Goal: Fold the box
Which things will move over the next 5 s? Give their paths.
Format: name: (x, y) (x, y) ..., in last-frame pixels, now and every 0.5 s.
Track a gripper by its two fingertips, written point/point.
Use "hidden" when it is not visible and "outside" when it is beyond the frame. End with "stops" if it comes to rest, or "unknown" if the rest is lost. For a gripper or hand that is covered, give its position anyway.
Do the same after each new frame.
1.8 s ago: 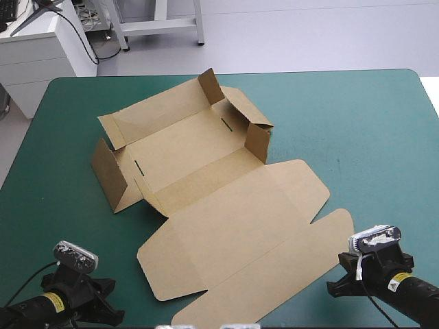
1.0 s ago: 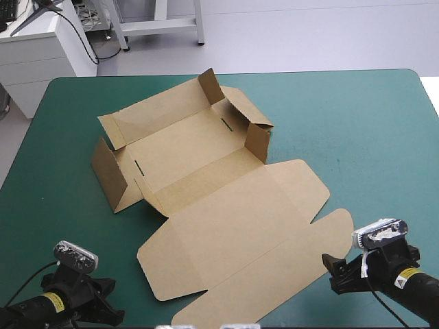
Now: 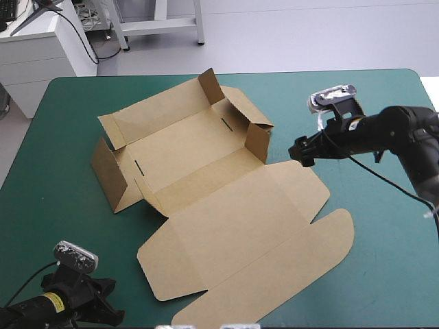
brown cardboard box: (224, 203) (224, 203) (224, 203) (224, 203) (224, 203) (227, 188) (218, 187) (200, 214) (204, 228) (220, 224) (221, 226)
right gripper: (290, 151)/(303, 163) (267, 142)/(280, 146) (248, 139)/(263, 138) (244, 140)/(257, 141) (249, 134)/(253, 139) (253, 122)/(257, 128) (240, 117)/(244, 121) (208, 136)/(212, 139) (204, 155)/(207, 159) (214, 149)/(217, 153) (217, 146)/(217, 160)

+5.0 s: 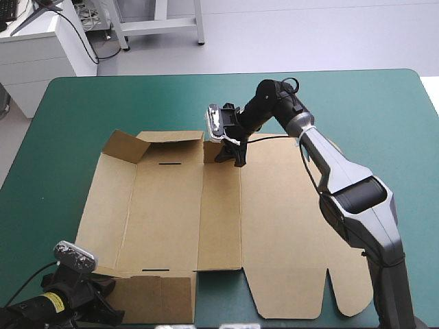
left gripper: (114, 282)/(123, 315) (114, 280)/(123, 313) (113, 276)/(122, 309) (117, 240)/(129, 266) (119, 208)/(132, 227) (109, 194)/(120, 199) (99, 180)/(106, 173) (45, 180)/(54, 170) (68, 209)/(83, 203) (88, 226)/(106, 220) (99, 230)/(117, 225)
right gripper: (216, 147)/(217, 160) (243, 124)/(240, 134) (269, 102)/(264, 110) (282, 131)/(277, 139) (297, 162)/(291, 171) (318, 199)/(310, 216) (339, 235)/(328, 259) stops

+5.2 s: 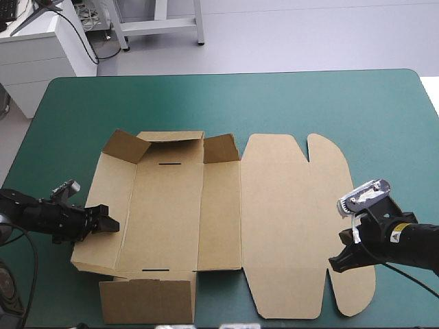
brown cardboard box: (221, 226) (220, 219) (220, 187) (240, 174) (256, 195) (250, 220) (241, 228) (237, 233) stops
left gripper: (102, 231)/(119, 227) (110, 224)/(114, 222) (114, 186)/(118, 185) (140, 145)/(143, 148) (167, 153)/(171, 158) (189, 168)/(190, 175) (191, 181)/(192, 187) (189, 189)/(189, 196) (191, 191)/(192, 197) (193, 191)/(194, 198) (195, 191)/(195, 198)
right gripper: (340, 235)/(330, 262) (345, 227)/(334, 258) (367, 215)/(351, 255) (373, 215)/(356, 256) (373, 210)/(356, 252) (373, 204)/(356, 248) (373, 204)/(356, 248) (371, 201)/(356, 245) (347, 173)/(350, 207) (323, 126)/(322, 147) (303, 95)/(299, 108)

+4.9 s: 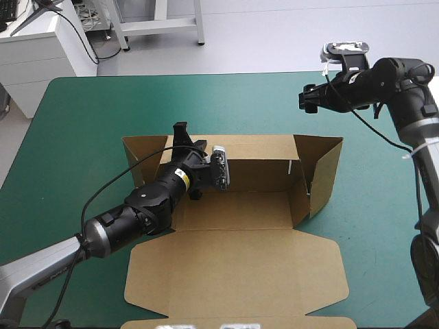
brown cardboard box: (237, 233) (237, 233) (237, 233) (229, 233) (228, 234) (226, 234) (226, 234) (226, 235) (232, 233) (245, 229) (259, 224)
left gripper: (195, 191)/(195, 198) (195, 191)/(195, 199) (195, 191)/(195, 199) (195, 191)/(195, 199) (195, 191)/(195, 199) (195, 191)/(195, 199) (195, 191)/(195, 199) (195, 193)/(196, 201) (198, 189)/(202, 210) (205, 173)/(216, 225) (212, 158)/(229, 241)
right gripper: (305, 90)/(300, 101) (297, 112)/(296, 127) (312, 120)/(312, 136) (321, 140)/(321, 154) (310, 162)/(311, 173) (299, 185)/(301, 191) (283, 194)/(291, 203) (280, 191)/(287, 206) (291, 182)/(289, 198) (294, 174)/(293, 186) (297, 166)/(296, 173)

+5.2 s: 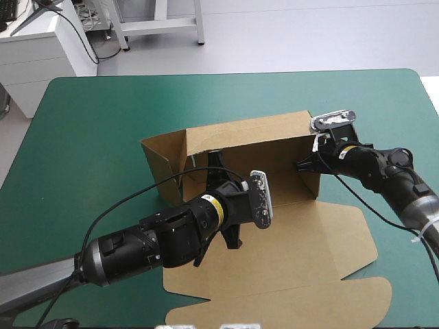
brown cardboard box: (264, 223) (263, 223) (263, 223) (263, 224) (260, 226) (258, 228) (255, 229) (254, 230) (254, 230) (254, 230) (263, 232)
left gripper: (215, 153)/(234, 247) (195, 144)/(211, 246) (138, 129)/(153, 156) (98, 141)/(102, 142) (103, 180)/(104, 184) (104, 180)/(104, 184) stops
right gripper: (298, 163)/(297, 169) (297, 163)/(296, 169) (297, 163)/(296, 169) (297, 163)/(296, 169) (296, 167)/(295, 172) (289, 160)/(293, 166) (281, 154)/(290, 160) (280, 146)/(291, 153) (290, 136)/(301, 144) (287, 155)/(307, 153) (289, 165)/(304, 162)

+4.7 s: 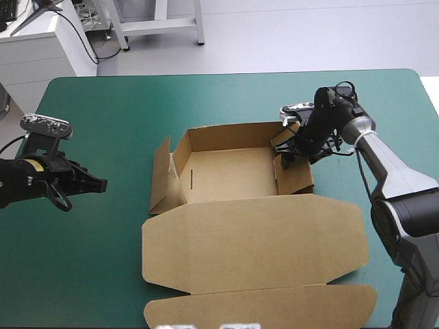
brown cardboard box: (254, 230) (271, 235) (280, 207) (288, 183) (292, 179) (290, 179) (284, 178) (281, 178) (277, 179) (265, 173) (263, 164)
left gripper: (105, 183)/(106, 187) (105, 183)/(106, 187) (105, 183)/(106, 187) (105, 182)/(106, 186) (109, 175)/(110, 179) (132, 158)/(132, 162) (144, 152)/(145, 156) (152, 140)/(153, 145) (152, 138)/(154, 143) (152, 131)/(159, 139) (169, 125)/(180, 136)
right gripper: (284, 167)/(308, 161) (294, 165)/(301, 162) (316, 134)/(323, 135) (337, 108)/(343, 111) (346, 108)/(351, 112) (346, 108)/(351, 111) (344, 105)/(349, 108) (344, 105)/(348, 108) (335, 105)/(339, 109) (307, 100)/(311, 103) (289, 92)/(294, 96)

